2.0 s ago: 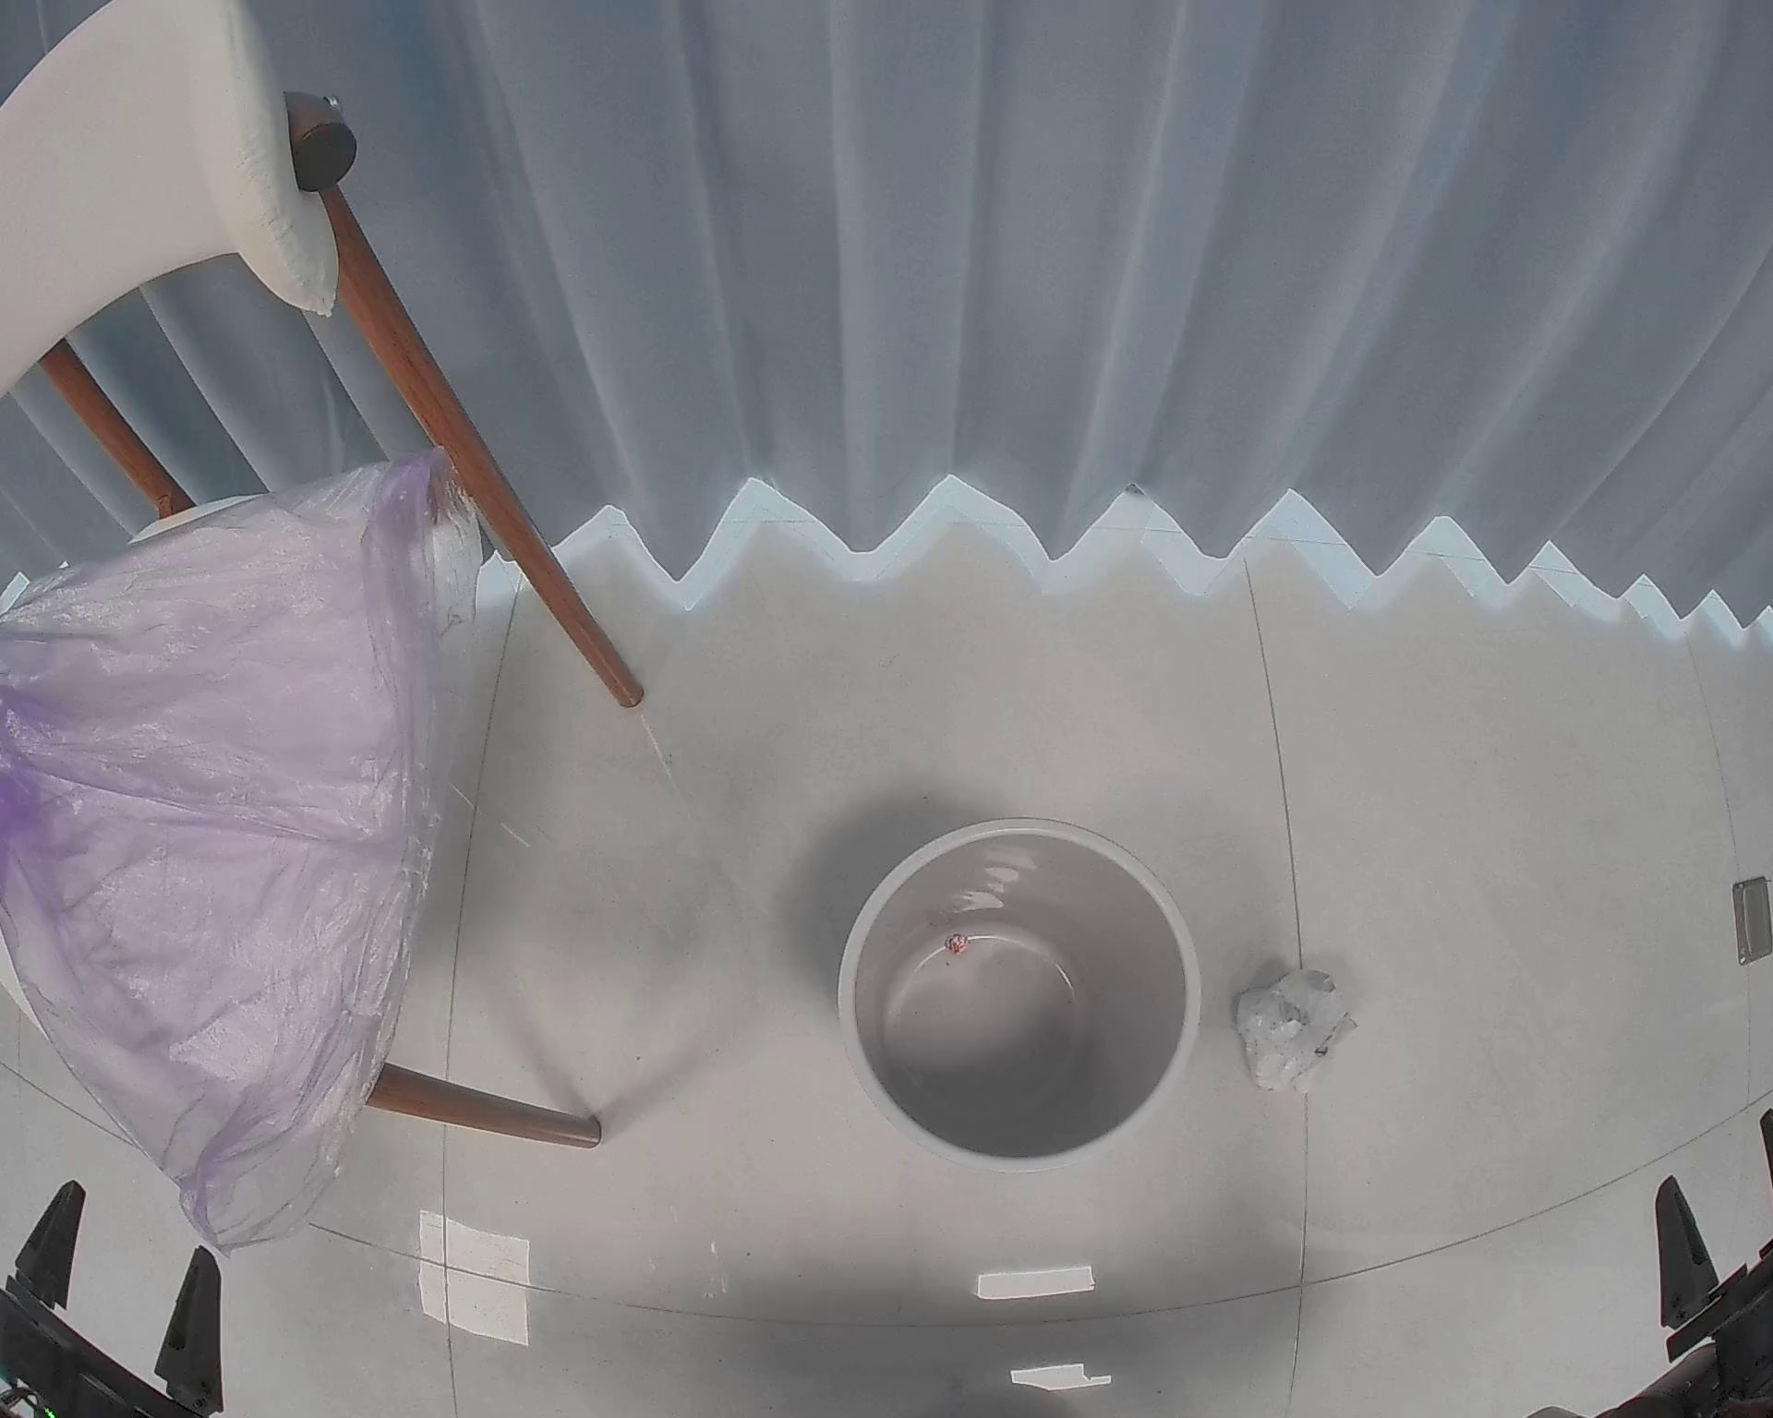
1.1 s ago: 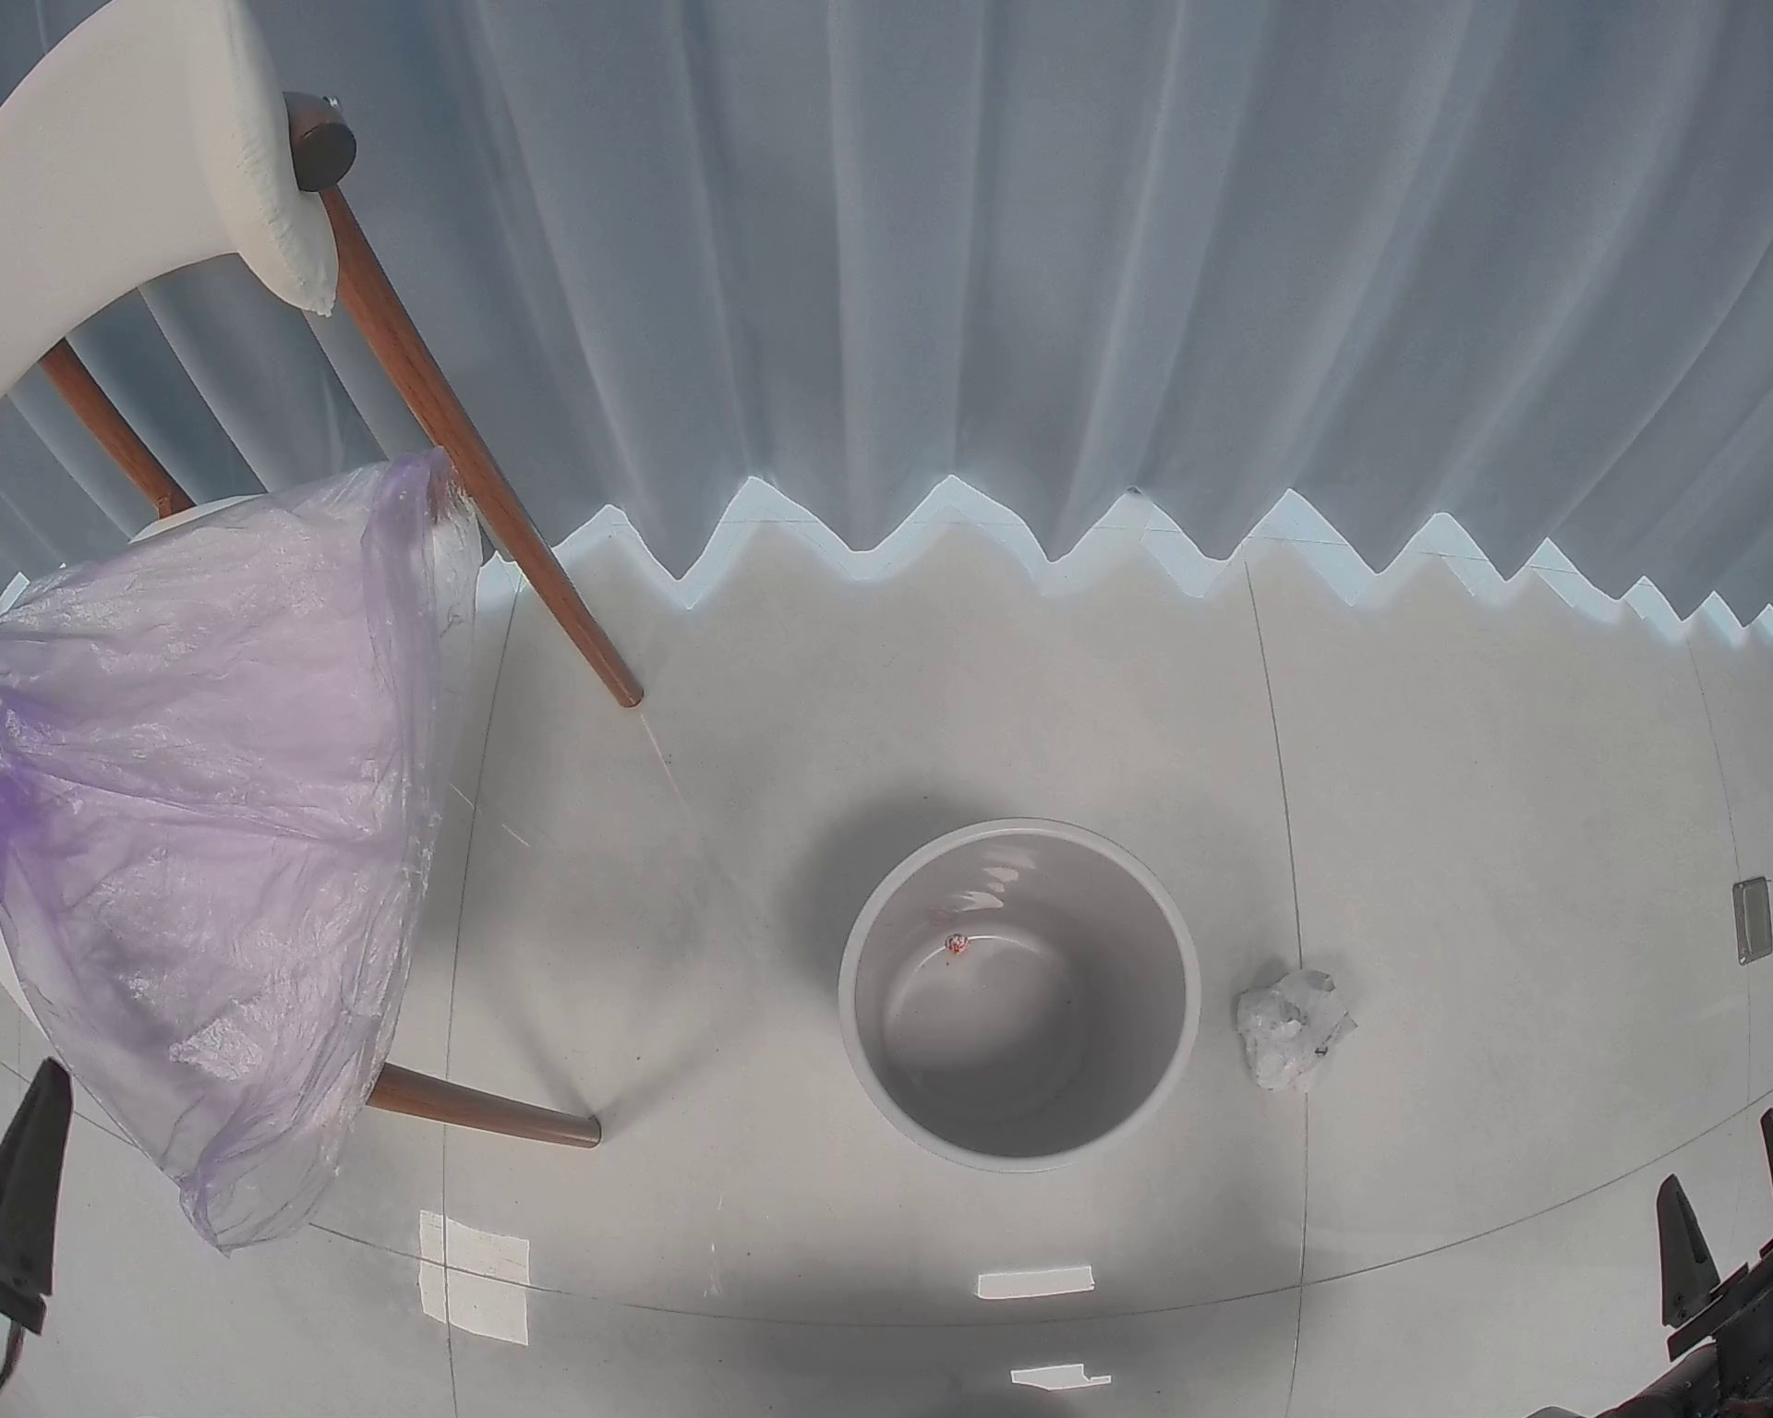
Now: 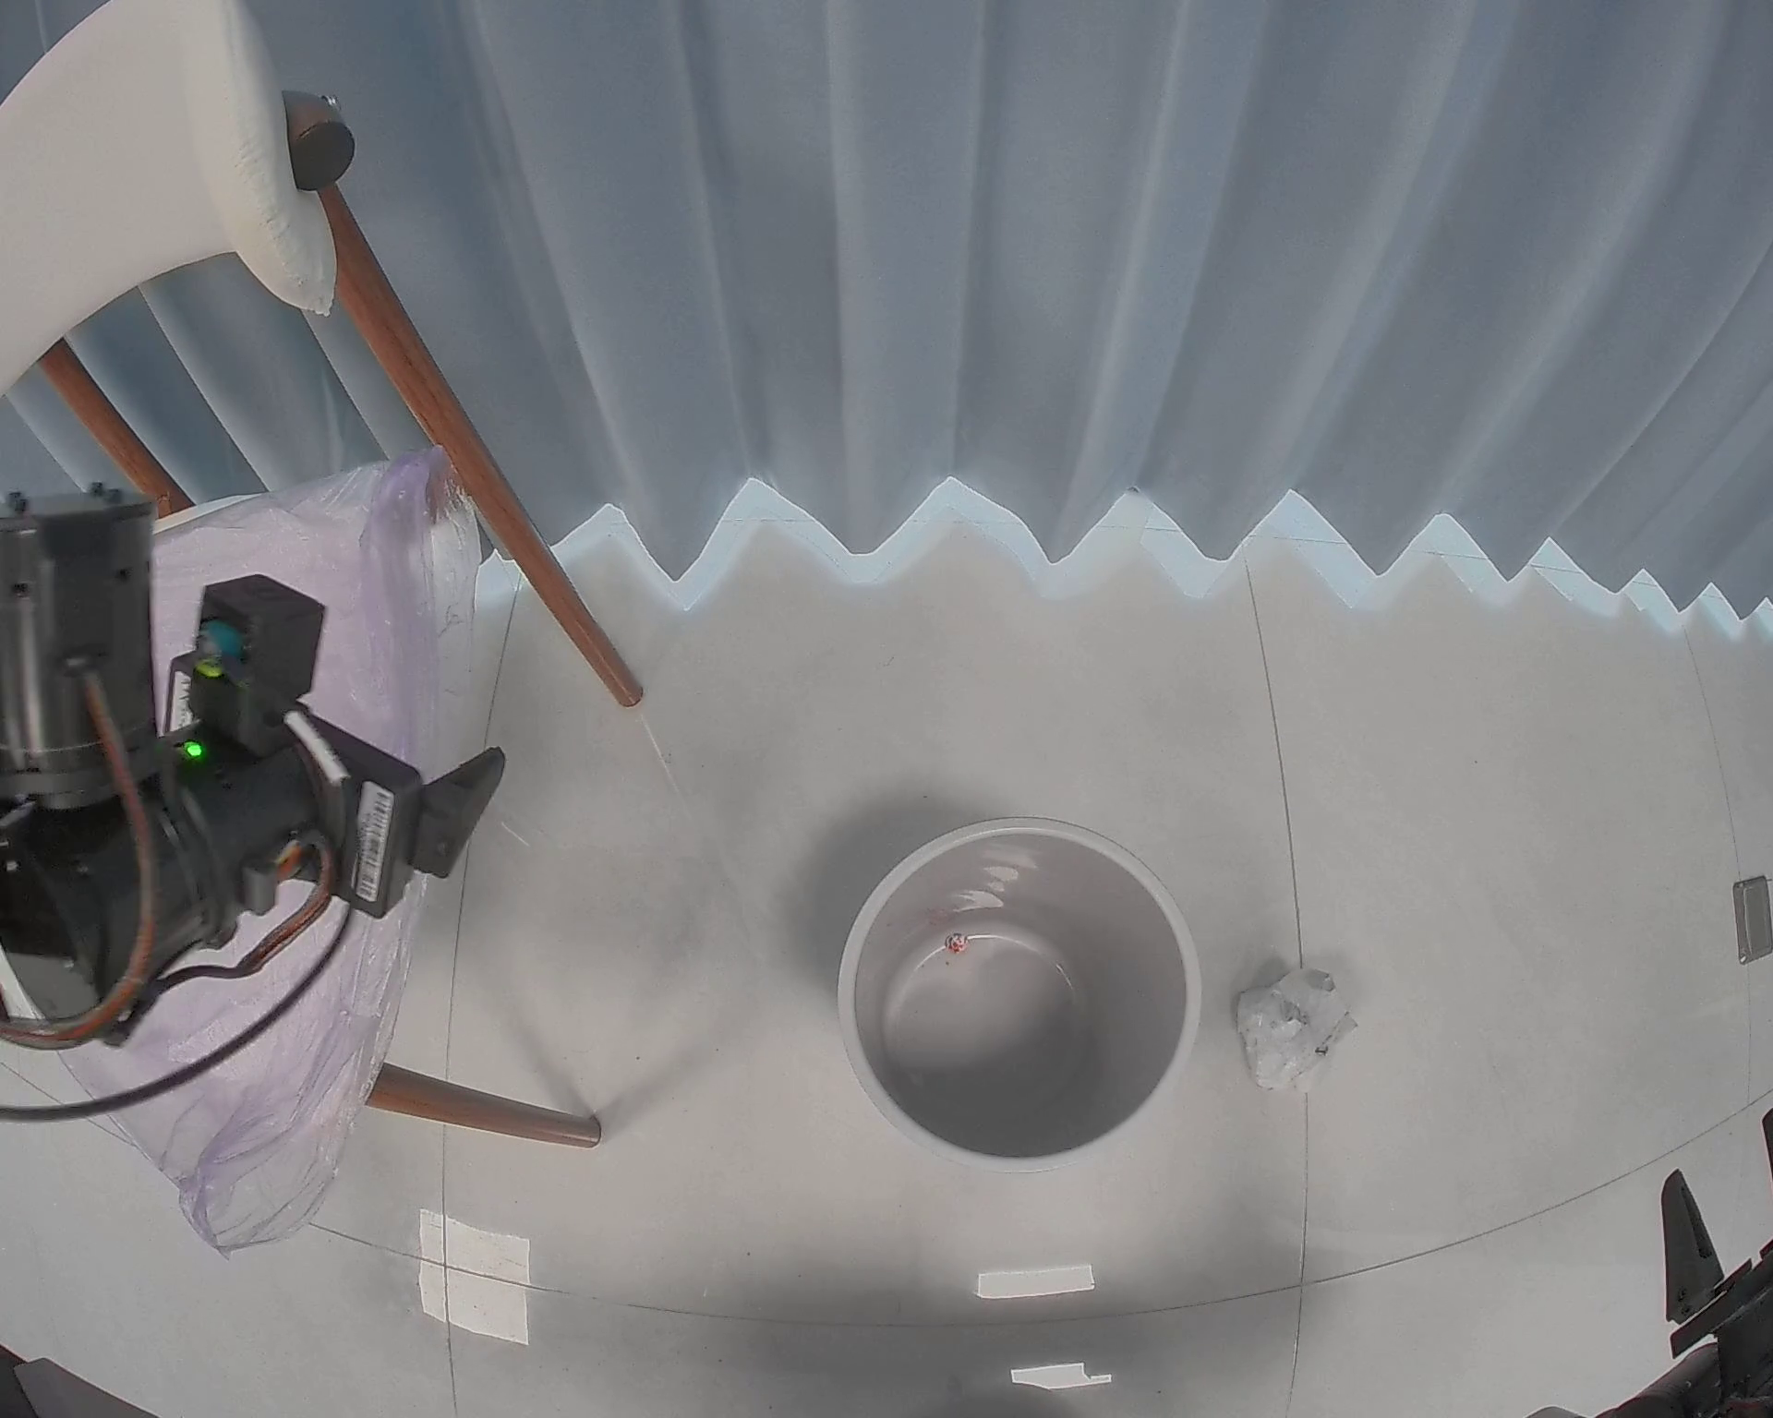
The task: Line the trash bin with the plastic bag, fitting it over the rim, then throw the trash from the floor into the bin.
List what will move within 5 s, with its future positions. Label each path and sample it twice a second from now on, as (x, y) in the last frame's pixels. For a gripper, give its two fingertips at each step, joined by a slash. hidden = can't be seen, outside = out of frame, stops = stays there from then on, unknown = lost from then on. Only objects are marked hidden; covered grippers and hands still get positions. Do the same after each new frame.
purple plastic bag: (233, 817) (233, 817) (233, 817) (235, 816) (327, 813) (549, 811) (770, 809) (985, 842) (1064, 925) (1021, 956) (957, 910)
robot's left gripper: (314, 673)/(492, 764) (363, 672)/(511, 802) (338, 681)/(473, 806) (399, 740)/(407, 747) (429, 676)/(437, 683) (629, 761)/(637, 770) (941, 1014)/(952, 1032) (1114, 975)/(1127, 991) (1053, 910)/(1065, 922) (901, 891)/(911, 899) (796, 845)/(805, 852)

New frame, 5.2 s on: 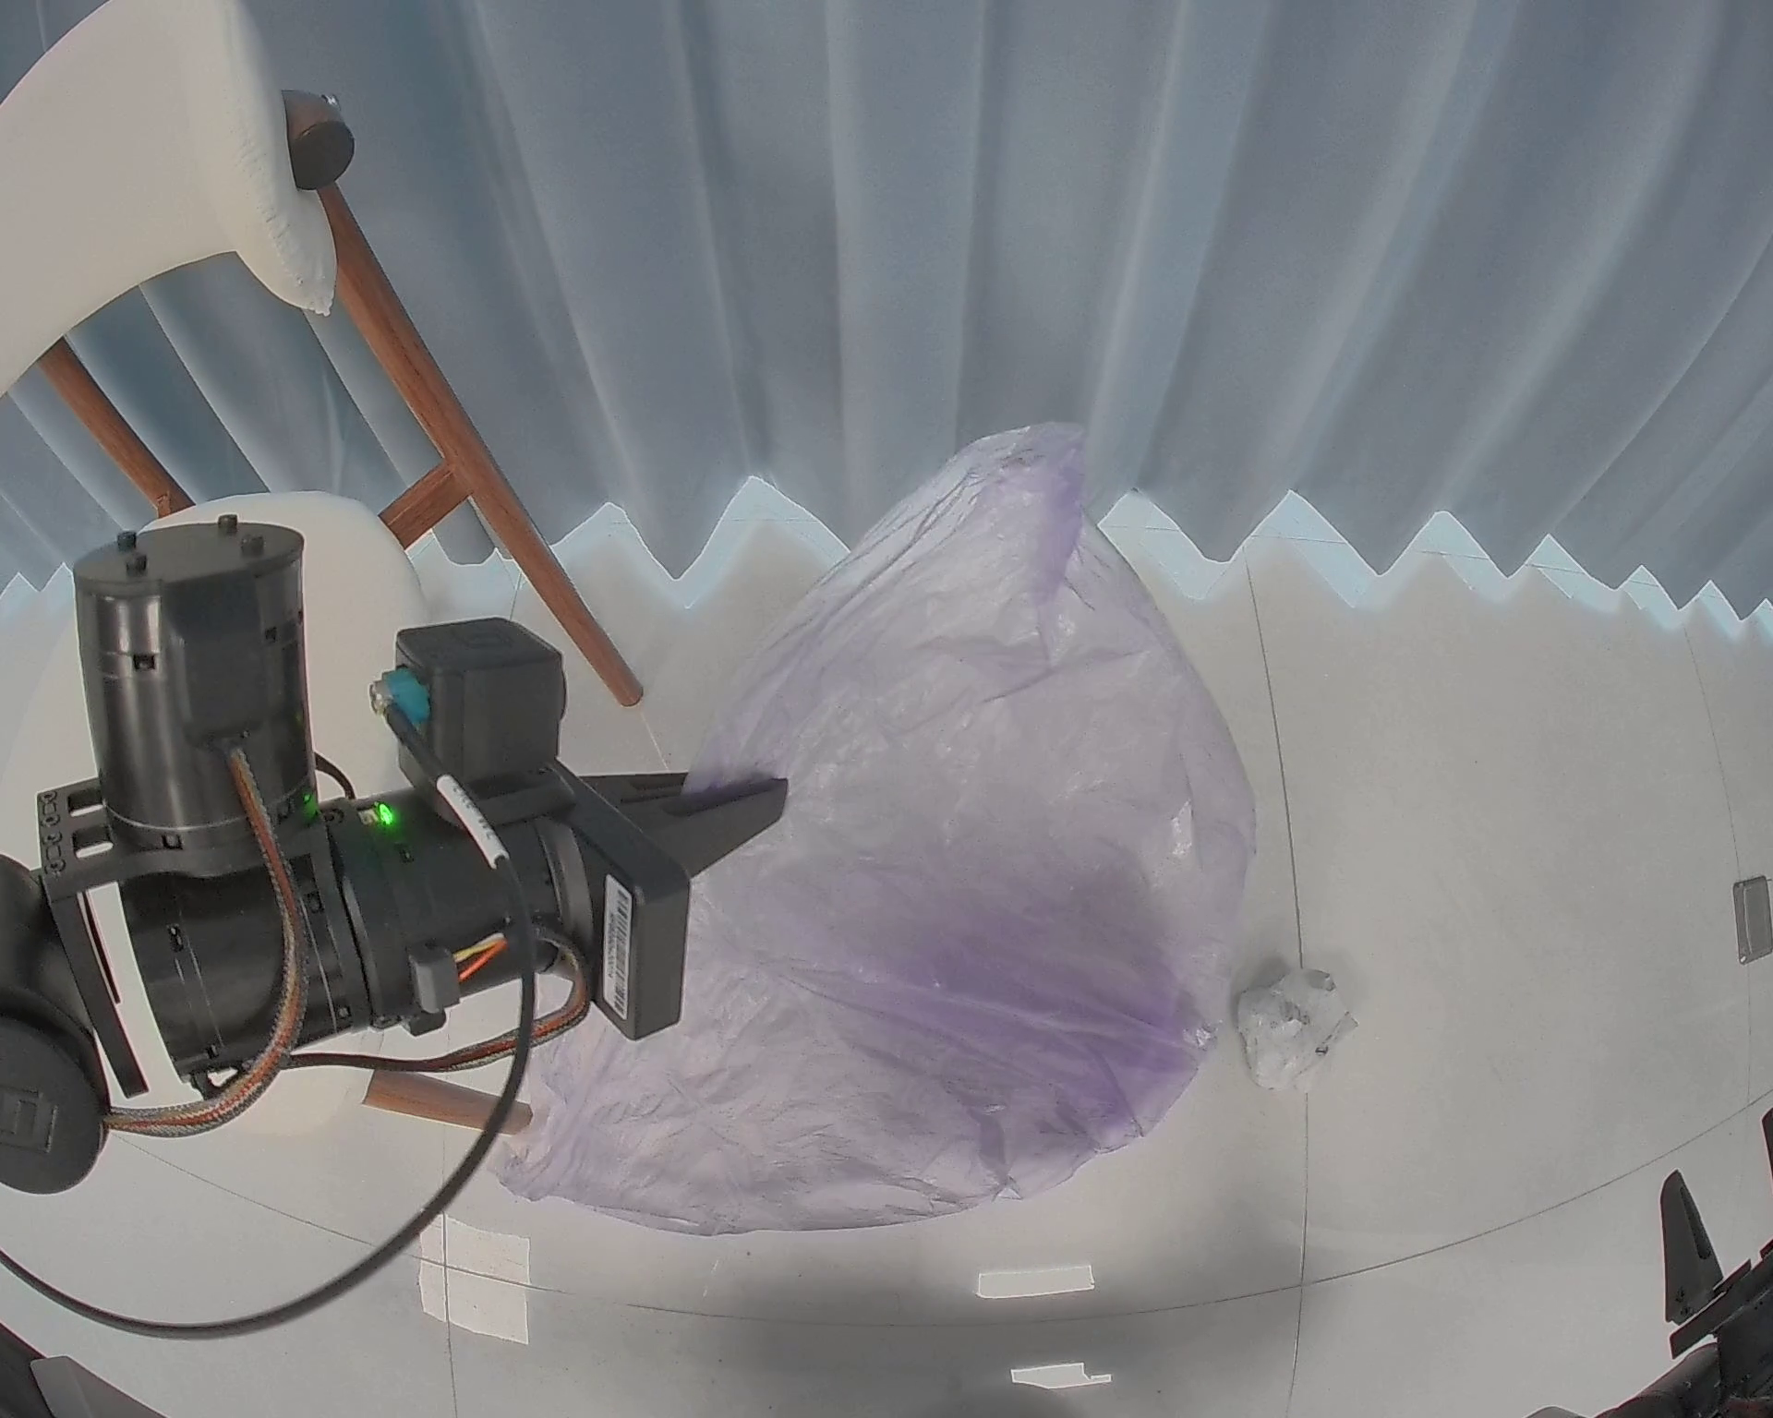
purple plastic bag: (931, 892) (931, 900) (931, 908) (938, 916) (975, 925) (947, 942) (954, 951) (958, 967) (949, 972) stops
robot's left gripper: (770, 793)/(781, 800) (728, 761)/(739, 768) (881, 816)/(891, 823) (1161, 908)/(1172, 913) (1124, 1054)/(1133, 1062) (1048, 1097)/(1056, 1106) (1059, 1101)/(1066, 1111) (1109, 1120)/(1114, 1129) (1095, 1116)/(1100, 1126) stops
robot's right gripper: (1675, 1180)/(1766, 1124) (1675, 1180)/(1766, 1124) (1675, 1180)/(1766, 1124) (1673, 1182)/(1766, 1124) (1677, 1180)/(1769, 1111) (1687, 1020)/(1727, 981) (1377, 846)/(1465, 856) (1126, 882)/(1246, 883) (1102, 964)/(1229, 949) (1101, 913)/(1221, 903) (1092, 1004)/(1212, 969)

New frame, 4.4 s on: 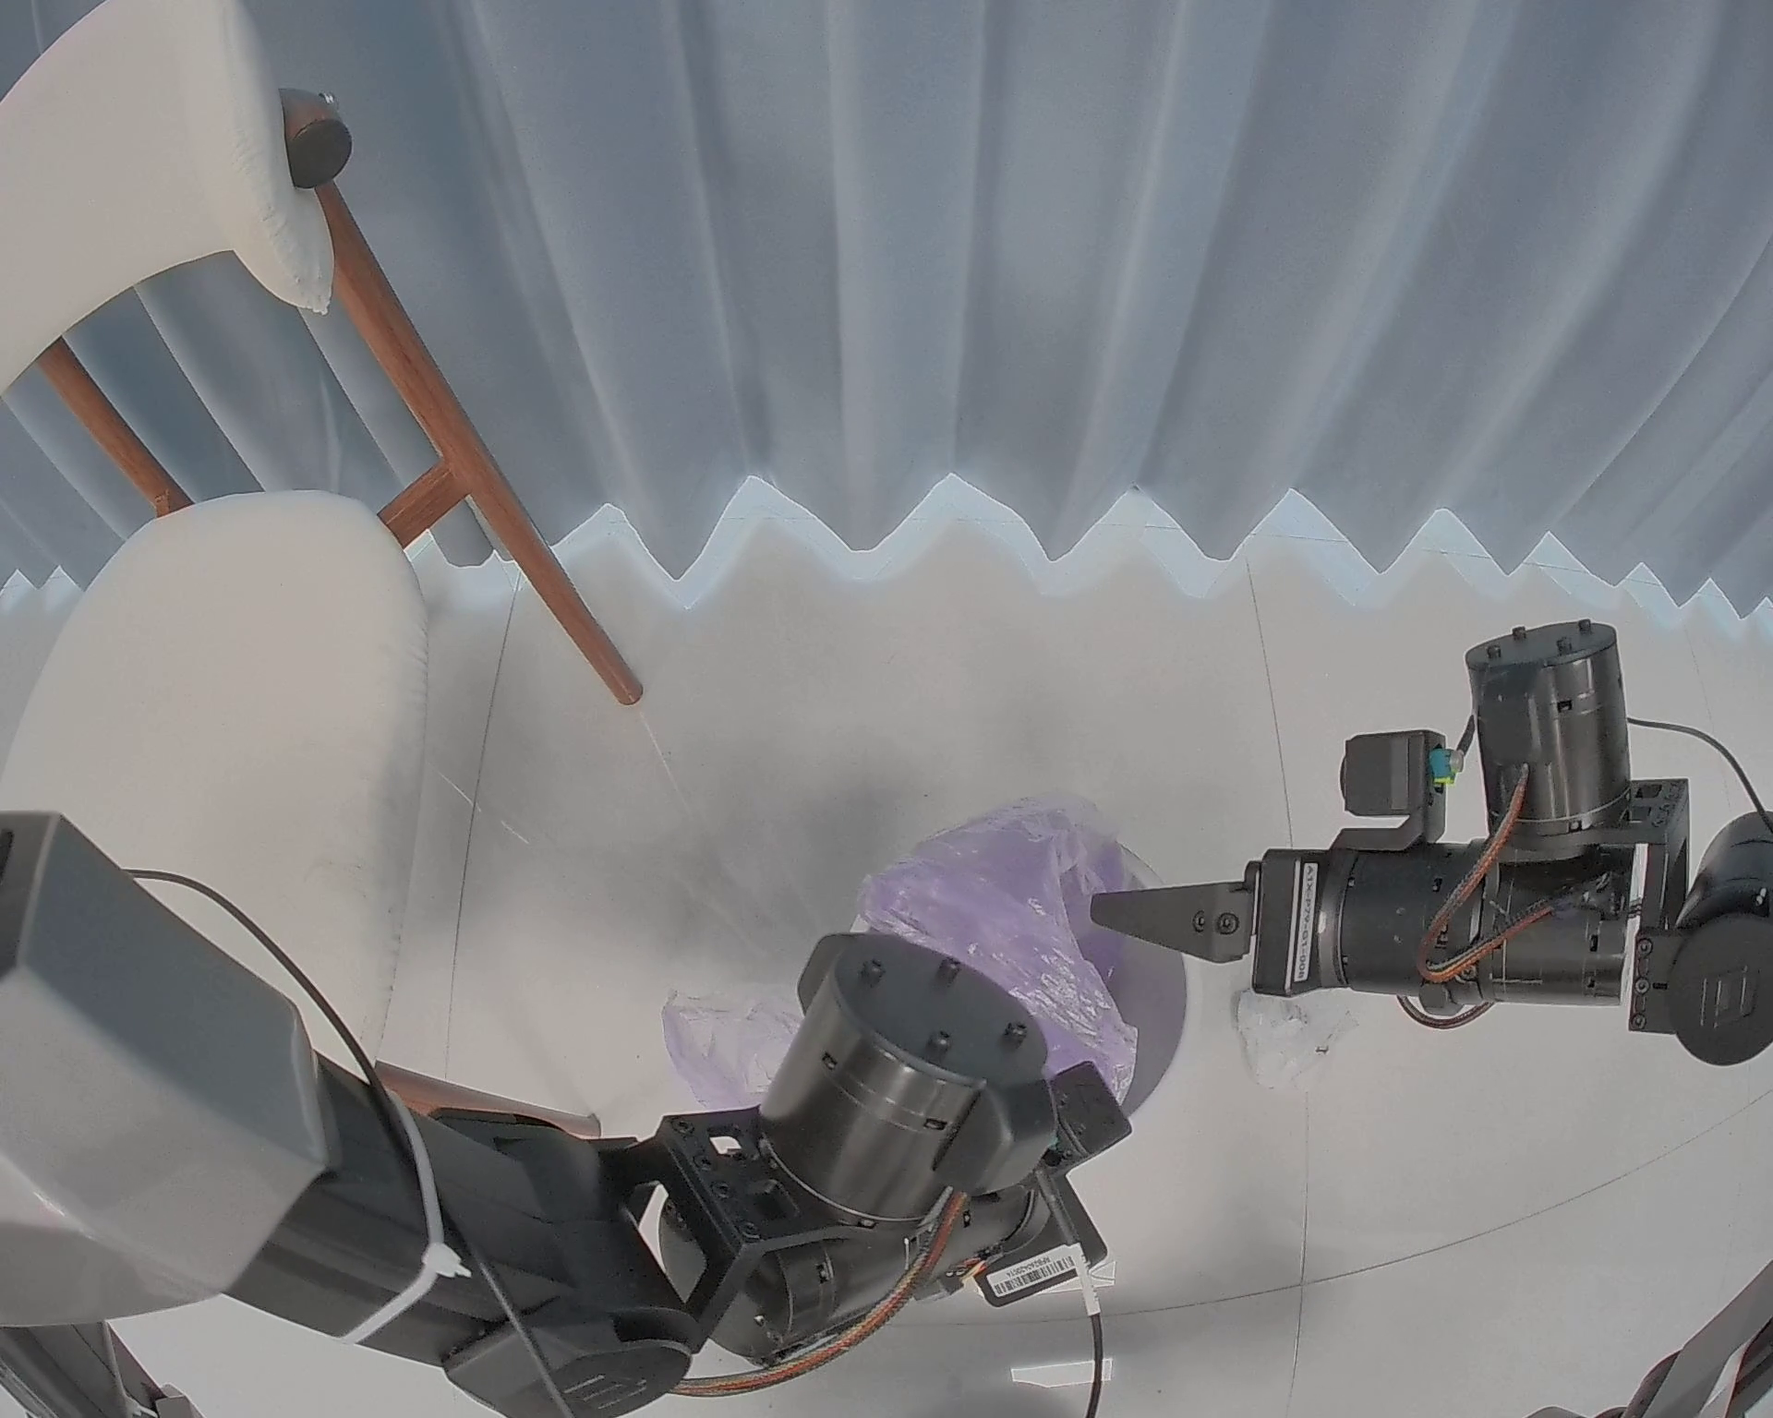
purple plastic bag: (947, 972) (945, 972) (942, 972) (942, 972) (945, 972) (950, 972) (954, 971) (965, 963) (1008, 953) (1086, 980) (1103, 1011)
robot's left gripper: (1090, 1110)/(1096, 1120) (1088, 1107)/(1093, 1117) (1084, 1102)/(1089, 1111) (1080, 1092)/(1086, 1101) (1087, 1096)/(1093, 1105) (1087, 1096)/(1092, 1106) (1085, 1083)/(1090, 1092) (1086, 1070)/(1092, 1080) (1111, 986)/(1127, 1008) (992, 834)/(1184, 974) (800, 863)/(953, 972)
robot's right gripper: (1104, 916)/(1226, 906) (1095, 990)/(1215, 960) (1112, 1075)/(1226, 1017) (1122, 1099)/(1233, 1028) (1064, 1067)/(1184, 997) (1076, 952)/(1205, 907) (1065, 968)/(1192, 925) (1084, 907)/(1114, 899) (1157, 884)/(1164, 882) (1275, 922)/(1280, 921) (1315, 943)/(1319, 940)

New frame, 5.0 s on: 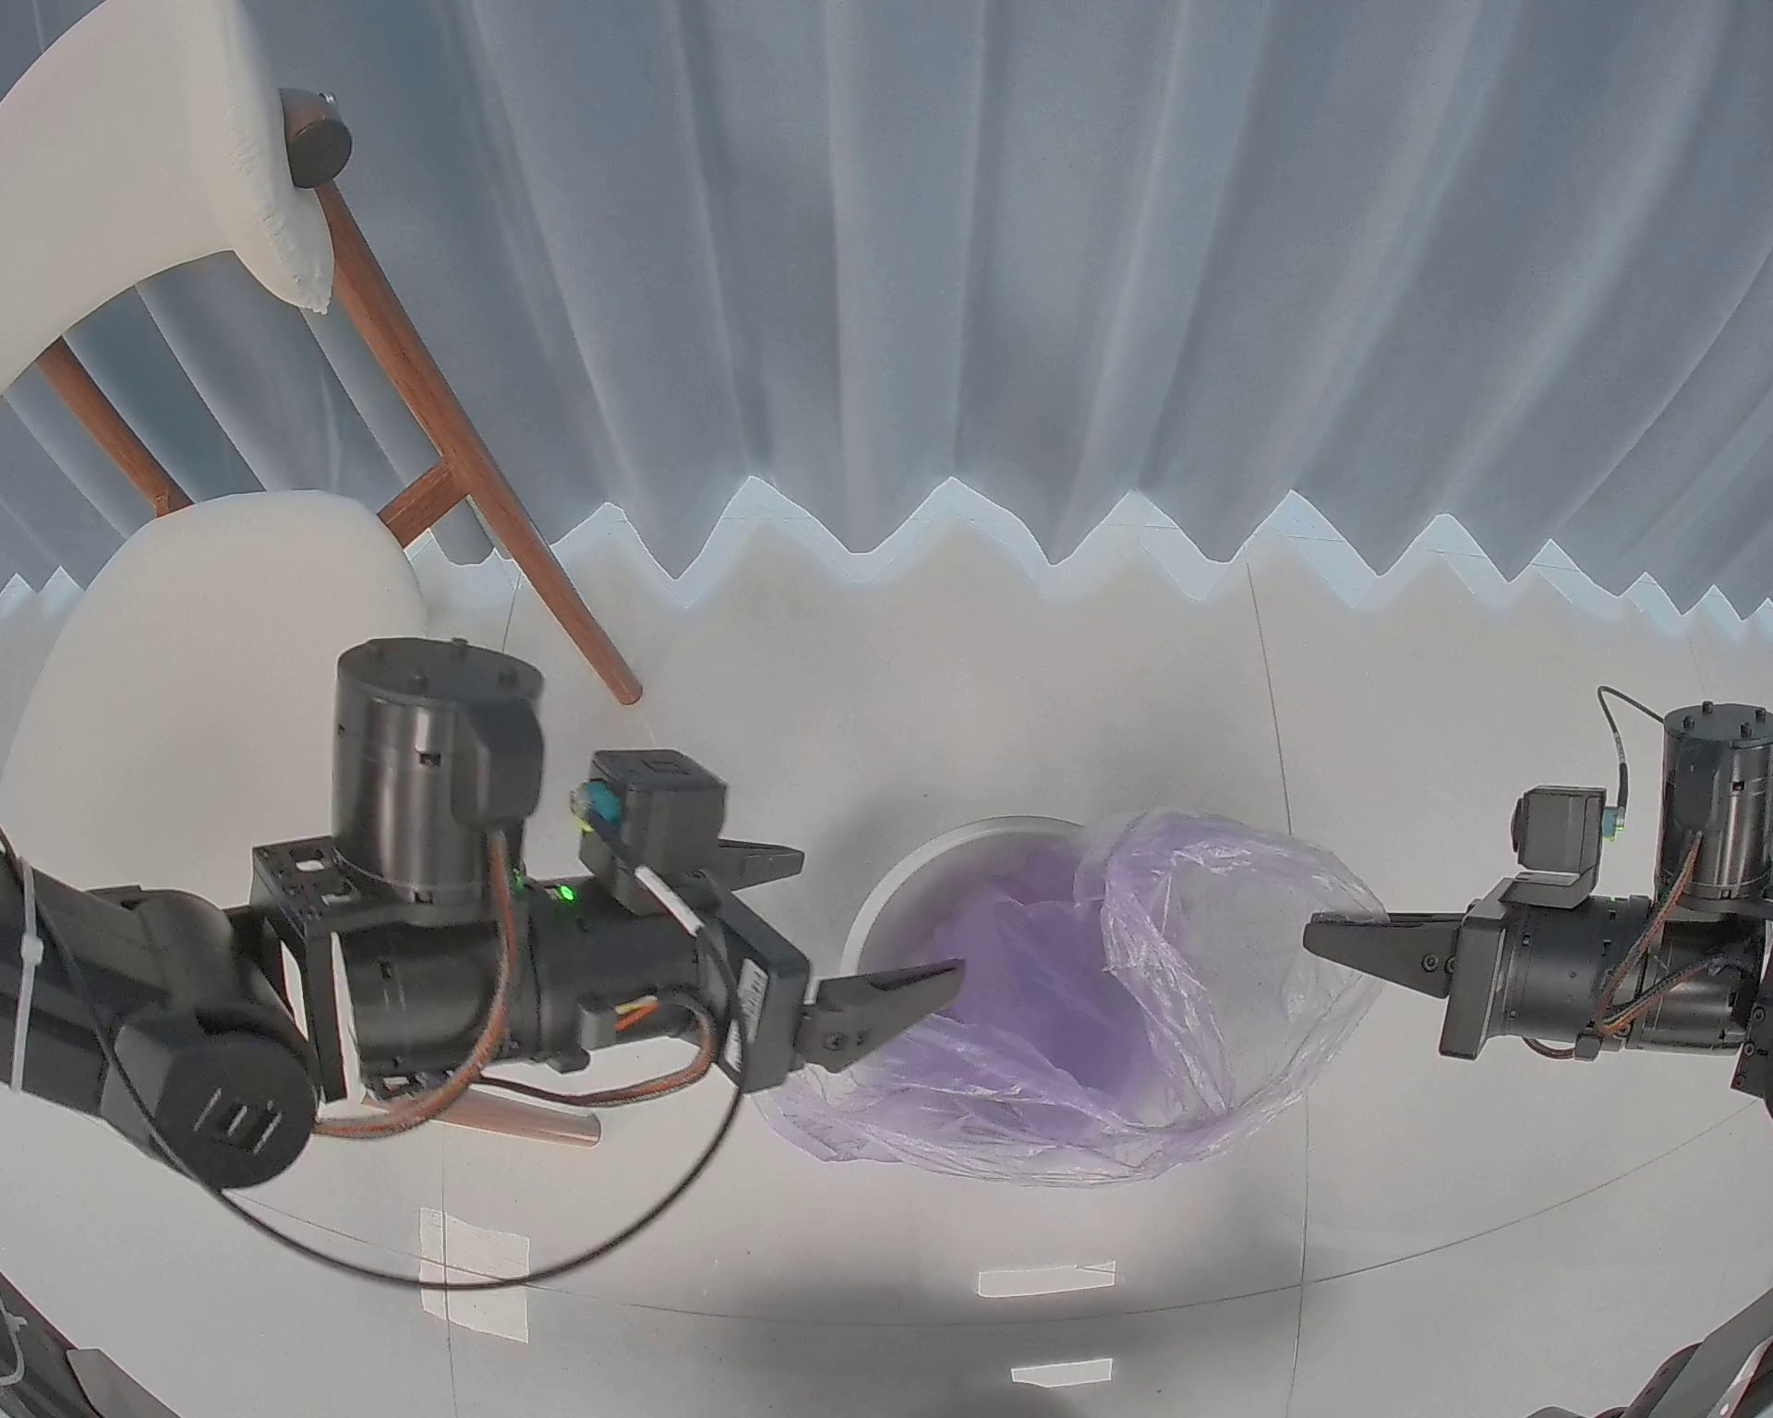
purple plastic bag: (1103, 1011) (1098, 1013) (1094, 1015) (1105, 1010) (1112, 985) (1070, 942) (992, 881) (929, 856) (946, 864) (1015, 938) (1047, 987)
robot's left gripper: (800, 863)/(953, 972) (694, 920)/(801, 911) (711, 1050)/(829, 1000) (740, 1063)/(866, 1016) (833, 1075)/(840, 1074) (798, 1084)/(806, 1087) (685, 864)/(693, 865) (594, 895)/(602, 895) (611, 923)/(618, 925) (748, 1091)/(755, 1096) (804, 1199)/(809, 1205)
robot's right gripper: (1315, 943)/(1319, 940) (1327, 936)/(1332, 933) (1334, 957)/(1339, 954) (1335, 967)/(1340, 964) (1356, 834)/(1361, 833) (1299, 705)/(1304, 705) (1122, 590)/(1129, 591) (1063, 582)/(1069, 583) (1111, 624)/(1116, 624) (1270, 796)/(1274, 796) (1355, 914)/(1359, 914)

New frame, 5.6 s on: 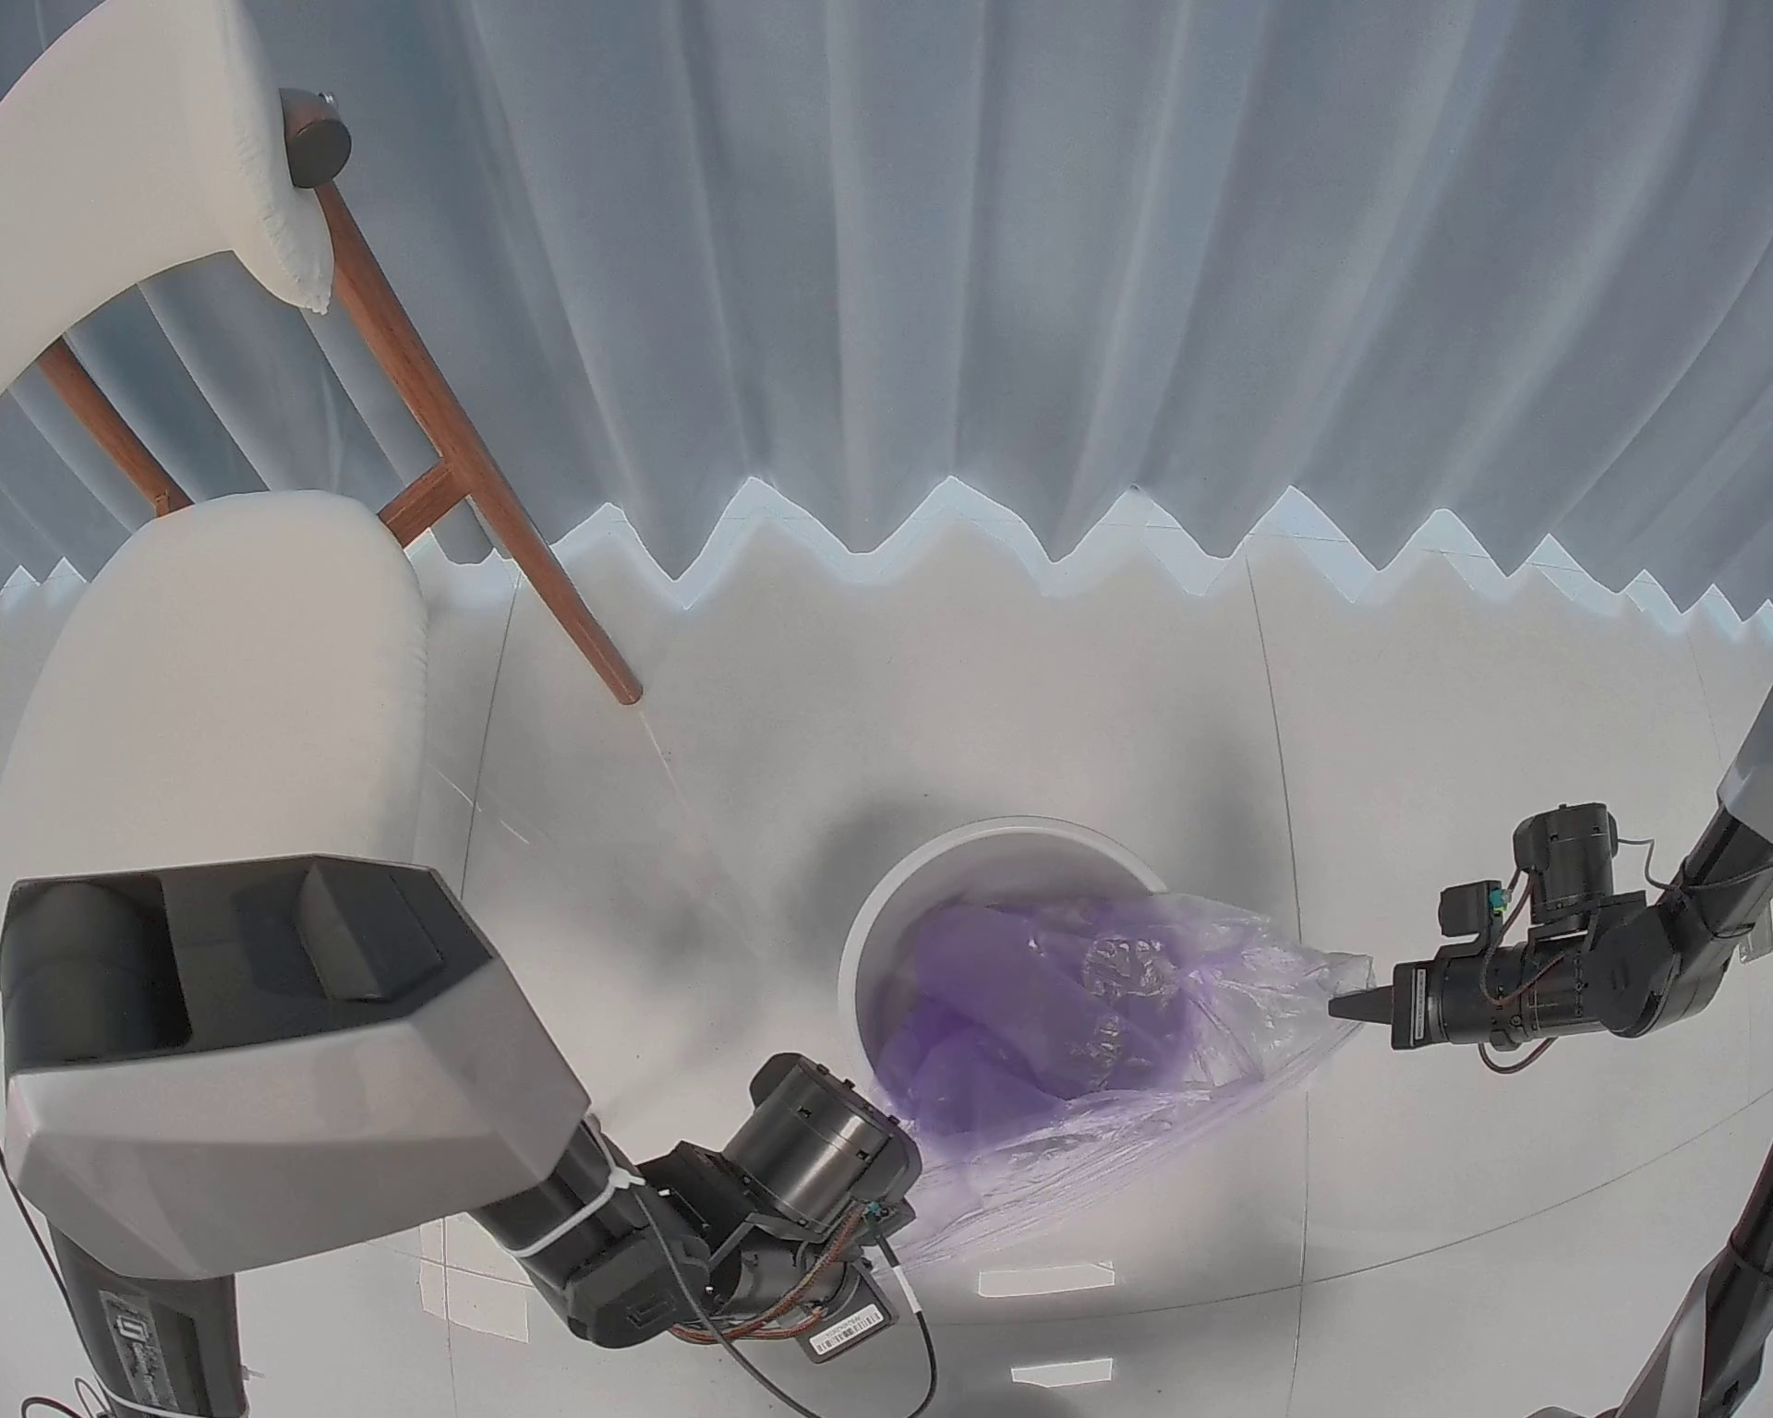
purple plastic bag: (1086, 1047) (1078, 1042) (1071, 1037) (1069, 1036) (1069, 1038) (1066, 1040) (1061, 1041) (1020, 1043) (997, 1025) (997, 1020) (1006, 1001)
robot's left gripper: (856, 1260)/(860, 1265) (851, 1260)/(856, 1266) (831, 1259)/(835, 1264) (819, 1255)/(824, 1260) (756, 1196)/(850, 1288) (855, 1180)/(955, 1307) (997, 1131)/(1050, 1189) (929, 976)/(936, 980) (889, 896)/(897, 899) (880, 892)/(888, 895) (816, 858)/(824, 861)
robot's right gripper: (1337, 1011)/(1341, 1011) (1303, 978)/(1308, 977) (1259, 976)/(1264, 975) (1254, 955)/(1260, 953) (1227, 998)/(1314, 971) (1262, 1015)/(1351, 978) (1282, 995)/(1371, 961) (1302, 988)/(1390, 957) (1228, 990)/(1297, 902) (1111, 1002)/(1173, 889) (1169, 872)/(1173, 866)

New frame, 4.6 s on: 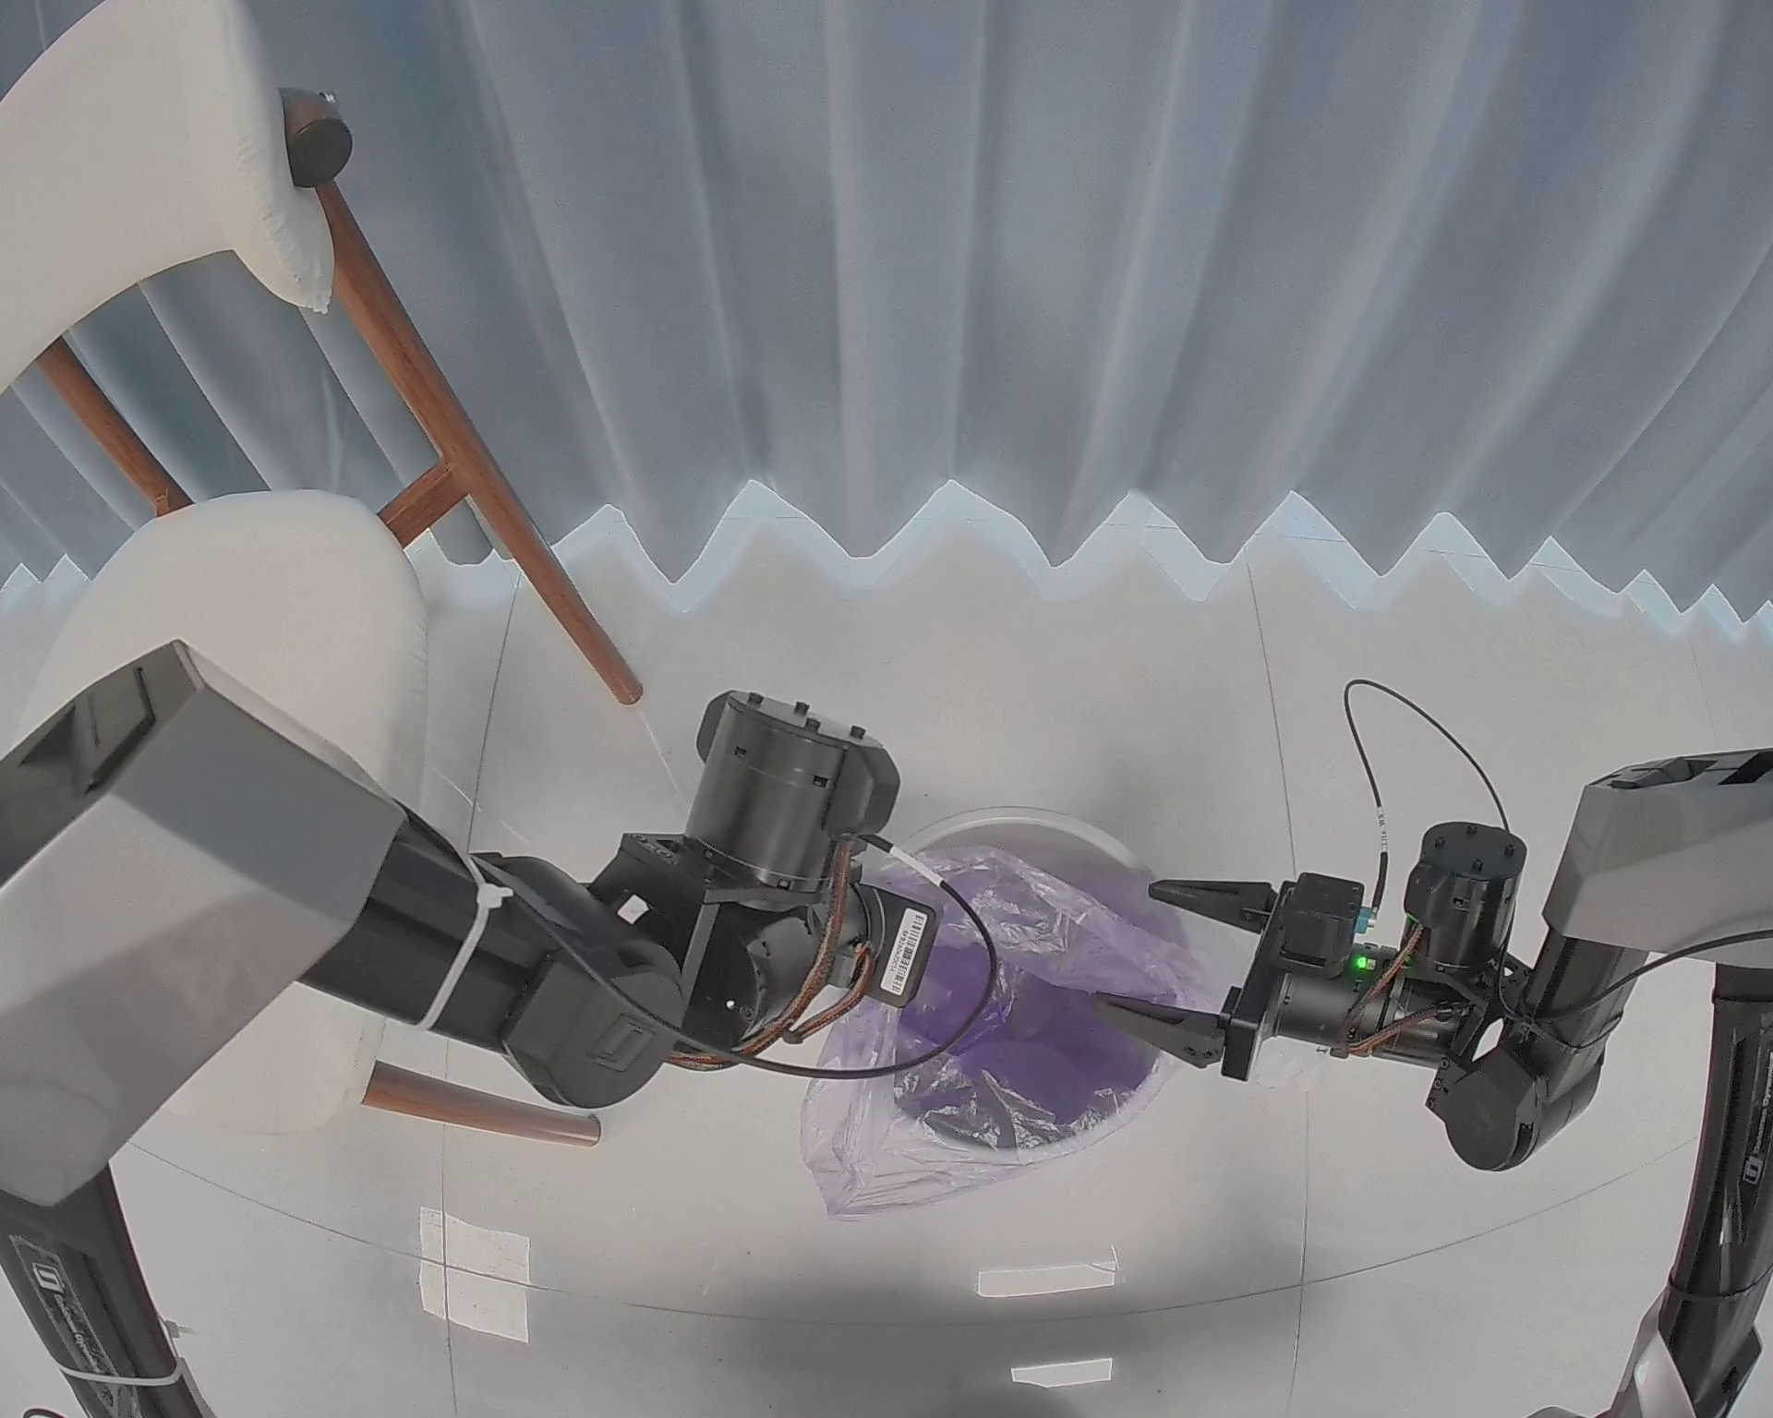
purple plastic bag: (997, 1019) (1008, 997) (1017, 967) (1003, 961) (997, 962) (1000, 966) (998, 969) (989, 985) (988, 987) (982, 979) (985, 972)
robot's left gripper: (873, 890)/(881, 893) (807, 852)/(815, 855) (800, 834)/(808, 837) (763, 838)/(770, 840) (758, 894)/(765, 896) (755, 911)/(763, 912) (674, 911)/(807, 914) (606, 1009)/(750, 1023) (724, 1036)/(875, 1068) (633, 1072)/(772, 1106) (646, 1061)/(773, 1090)
robot's right gripper: (1102, 1002)/(1158, 899) (1179, 857)/(1183, 852) (1144, 762)/(1148, 758) (1081, 701)/(1085, 697) (1052, 733)/(1090, 697) (1166, 711)/(1225, 683) (1310, 708)/(1368, 685) (1372, 743)/(1430, 716) (1380, 774)/(1440, 741) (1379, 797)/(1439, 762) (1378, 821)/(1439, 785)

